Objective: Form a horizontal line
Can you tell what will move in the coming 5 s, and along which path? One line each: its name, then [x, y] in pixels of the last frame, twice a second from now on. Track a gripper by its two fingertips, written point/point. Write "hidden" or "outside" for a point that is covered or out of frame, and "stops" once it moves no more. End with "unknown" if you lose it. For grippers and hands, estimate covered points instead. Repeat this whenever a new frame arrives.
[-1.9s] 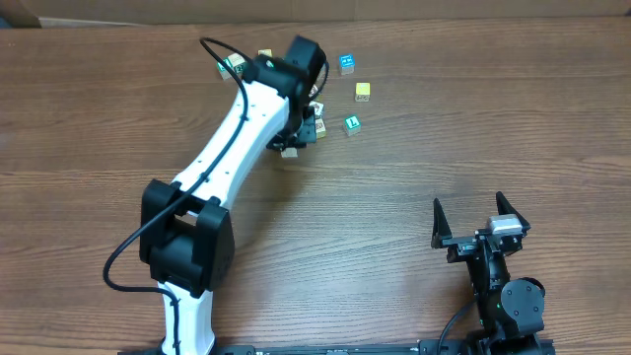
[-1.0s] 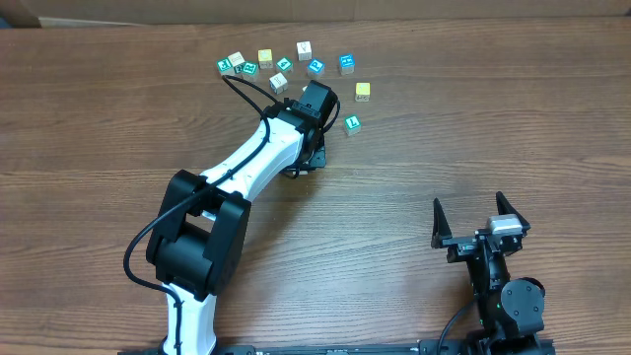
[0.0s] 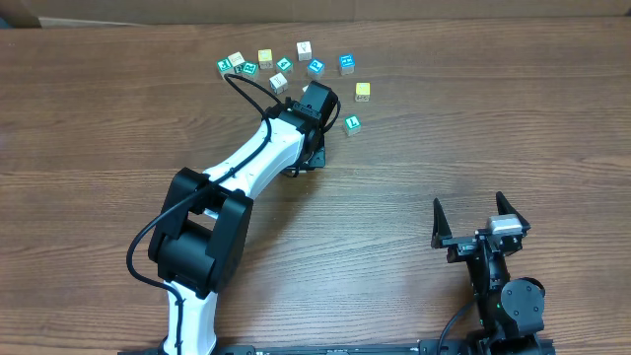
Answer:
robot's left gripper: [296, 159]/[304, 158] [293, 160]/[301, 160] [292, 161]/[303, 161] [289, 162]/[304, 161] [293, 159]/[303, 159] [292, 160]/[303, 159] [292, 160]/[303, 159] [288, 161]/[307, 159] [279, 148]/[305, 146] [243, 63]/[282, 55] [168, 76]/[214, 57]

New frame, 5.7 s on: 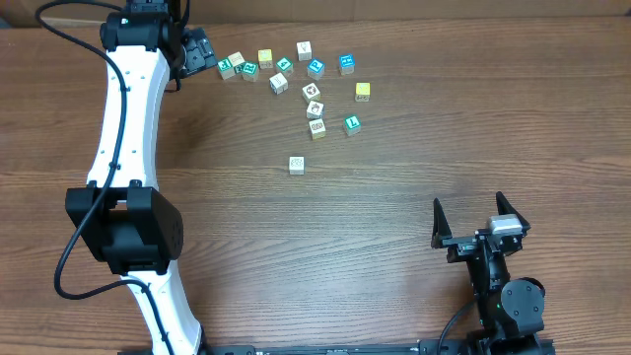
robot's right gripper: [440, 201]/[495, 193] [440, 201]/[495, 193] [435, 202]/[488, 193] [459, 200]/[517, 192] [465, 167]/[529, 160] [448, 114]/[512, 111] [438, 108]/[461, 109] [382, 111]/[419, 112] [331, 124]/[363, 120] [331, 115]/[361, 111] [345, 127]/[368, 122]

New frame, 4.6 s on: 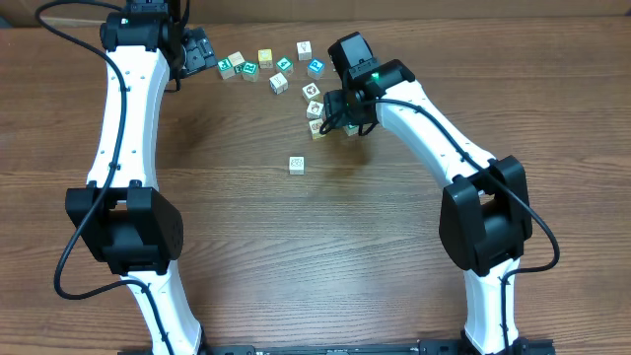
green letter L block: [352, 125] [352, 125] hidden hidden hidden [359, 132] [348, 139] [335, 146] [324, 153] hidden hidden
robot's right gripper: [336, 117]/[366, 112] [346, 126]/[367, 121] [349, 125]/[363, 122] [351, 125]/[362, 123] [350, 125]/[362, 122] [354, 128]/[363, 126] [364, 136]/[372, 136] [335, 149]/[343, 149] [320, 148]/[328, 148] [319, 159]/[327, 158] [320, 164]/[327, 163]

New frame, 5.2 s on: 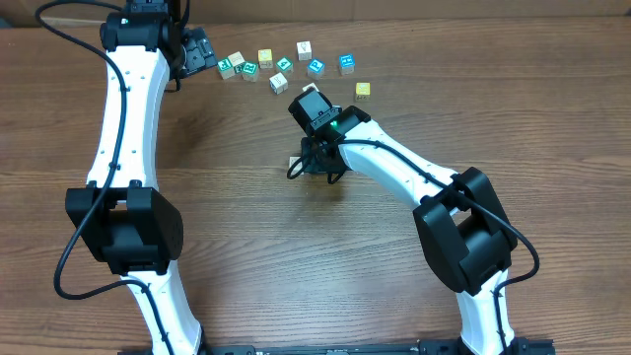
robot's right gripper: [320, 164]/[327, 163] [319, 163]/[328, 163] [316, 164]/[330, 163] [315, 166]/[339, 165] [315, 148]/[341, 147] [352, 153]/[352, 153] [343, 163]/[343, 163] [335, 165]/[335, 165] [332, 166]/[332, 166] [331, 166]/[331, 166] [325, 166]/[325, 166]

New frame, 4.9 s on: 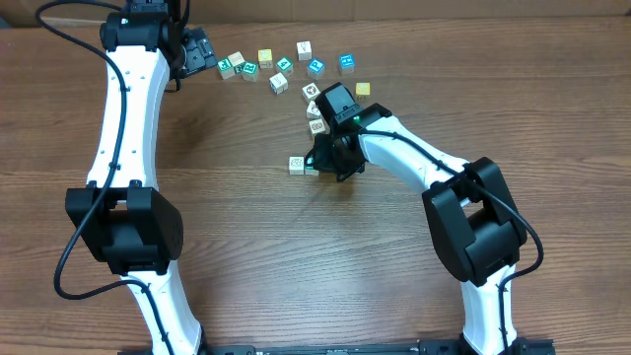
robot's right gripper: [325, 166]/[325, 166] [324, 165]/[324, 165] [324, 165]/[326, 165] [342, 145]/[342, 145] [326, 96]/[346, 94] [310, 116]/[333, 112] [309, 111]/[321, 109] [305, 106]/[326, 103] [310, 124]/[330, 121] [313, 131]/[329, 128] [317, 127]/[329, 125]

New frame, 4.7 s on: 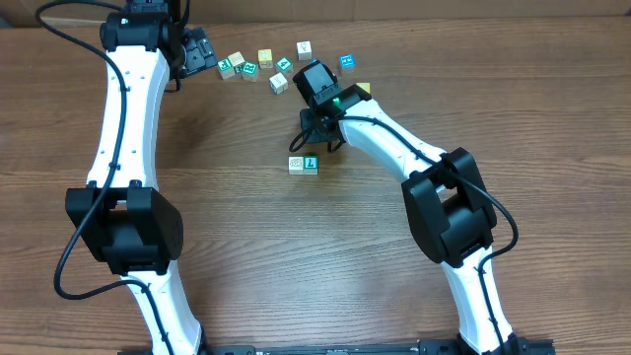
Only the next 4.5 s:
robot's right gripper: [316, 129]/[329, 128] [316, 127]/[330, 125] [315, 127]/[331, 125] [314, 125]/[330, 123] [316, 127]/[330, 126] [319, 128]/[328, 127] [334, 136]/[343, 134] [342, 150]/[352, 149] [341, 160]/[351, 159] [335, 161]/[348, 161]

